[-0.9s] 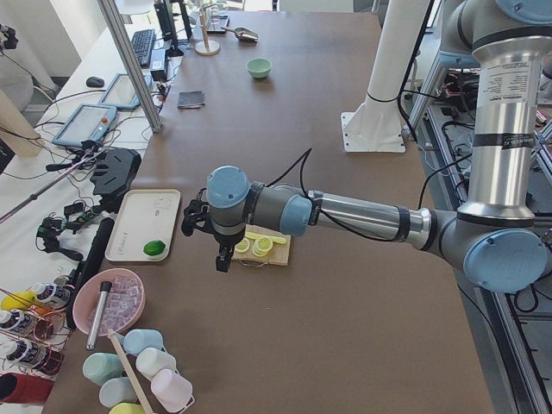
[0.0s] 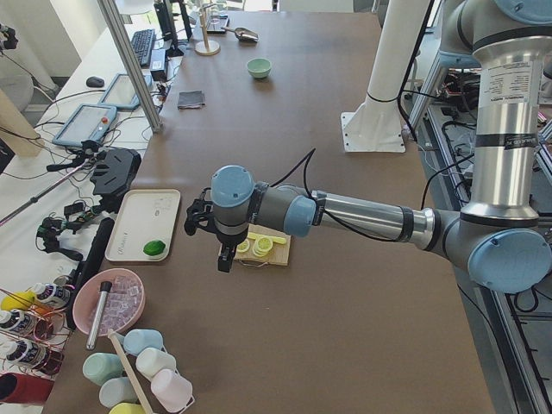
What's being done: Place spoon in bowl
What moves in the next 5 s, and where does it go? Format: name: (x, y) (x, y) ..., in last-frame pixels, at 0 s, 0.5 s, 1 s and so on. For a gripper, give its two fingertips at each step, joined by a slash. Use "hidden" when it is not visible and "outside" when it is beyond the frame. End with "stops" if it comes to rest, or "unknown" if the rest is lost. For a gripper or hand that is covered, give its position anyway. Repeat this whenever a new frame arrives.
light green bowl: (259, 67) (259, 67) (259, 67) (259, 67) (259, 67) (259, 67) (259, 67) (259, 67) (259, 67) (260, 71) (261, 88)
robot's left gripper: (228, 267)/(237, 238) (230, 271)/(238, 242) (230, 268)/(238, 239) (230, 268)/(239, 239) (227, 258)/(238, 230) (243, 227)/(250, 202) (254, 213)/(257, 190) (256, 212)/(259, 191) (257, 211)/(261, 190) (262, 214)/(265, 194) (258, 213)/(261, 194)
robot's right gripper: (276, 10)/(276, 3) (276, 9)/(275, 3) (276, 10)/(276, 4) (277, 11)/(277, 5) (278, 13)/(278, 7) (276, 21)/(275, 15) (271, 40)/(269, 34) (264, 56)/(261, 50) (261, 64)/(259, 59) (261, 67)/(261, 66) (260, 79)/(260, 78)

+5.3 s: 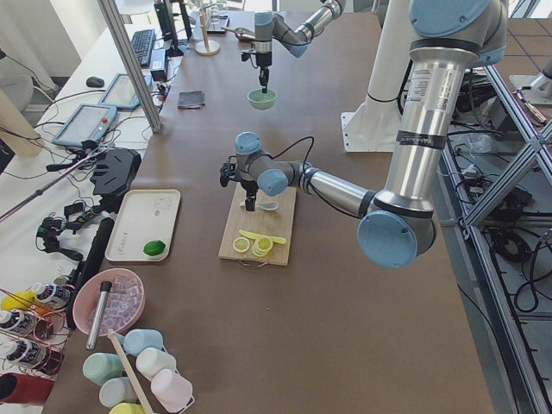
white spoon: (260, 205) (260, 205) (262, 196) (267, 165) (273, 134) (276, 118) (274, 121) stops
light green bowl: (262, 99) (271, 111) (278, 119) stops
robot's left gripper: (252, 211)/(255, 193) (255, 209)/(257, 198) (256, 207)/(256, 203) (254, 179)/(254, 176) (274, 129)/(274, 126) (274, 109)/(275, 106) (267, 114)/(269, 107) (259, 131)/(263, 113) (234, 181)/(244, 165) (226, 239)/(238, 216) (239, 251)/(247, 224)
robot's right gripper: (265, 92)/(265, 92) (275, 108)/(275, 108) (281, 114)/(281, 114) (281, 115)/(282, 113) (273, 92)/(276, 87) (268, 74)/(271, 69) (267, 71)/(271, 65) (264, 59)/(267, 54) (265, 37)/(266, 31) (268, 15)/(266, 8) (271, 11)/(269, 4)

